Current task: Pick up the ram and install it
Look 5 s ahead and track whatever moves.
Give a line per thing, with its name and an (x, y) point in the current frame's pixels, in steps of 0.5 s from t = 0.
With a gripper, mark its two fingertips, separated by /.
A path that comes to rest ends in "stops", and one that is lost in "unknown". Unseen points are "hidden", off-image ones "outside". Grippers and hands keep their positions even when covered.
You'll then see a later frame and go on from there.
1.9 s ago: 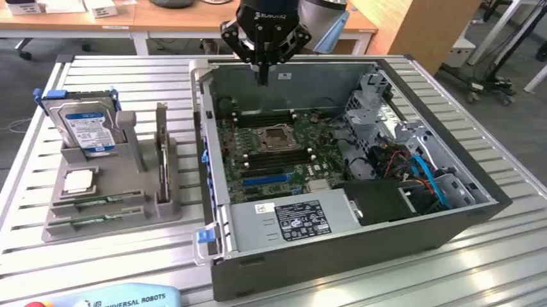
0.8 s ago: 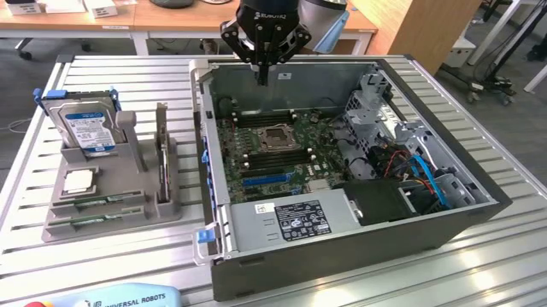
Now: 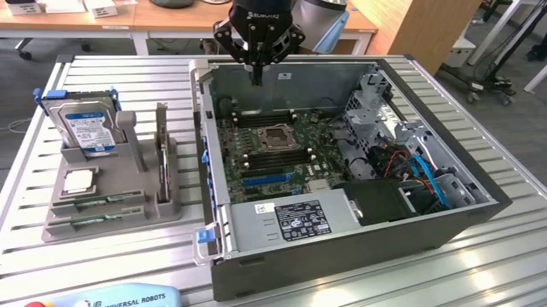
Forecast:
gripper: (255, 82)/(255, 82) (247, 83)/(247, 83) (239, 83)/(239, 83) (228, 83)/(228, 83) (218, 84)/(218, 84) (208, 84)/(208, 84) (198, 85)/(198, 85) (187, 85)/(187, 85) (177, 85)/(177, 85) (168, 86)/(168, 86) (159, 86)/(159, 86)

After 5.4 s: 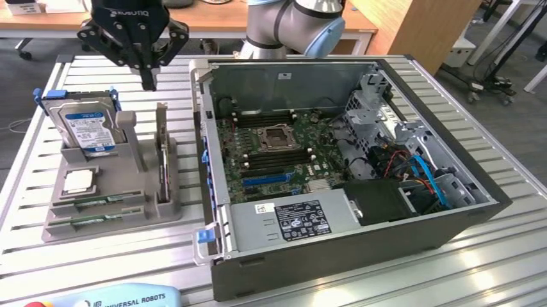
gripper: (151, 86)/(151, 86) (141, 87)/(141, 87) (132, 87)/(132, 87) (124, 88)/(124, 88) (118, 88)/(118, 88) (109, 89)/(108, 89) (101, 89)/(101, 89) (94, 90)/(94, 90) (86, 91)/(86, 91) (80, 91)/(80, 91) (80, 91)/(80, 91)

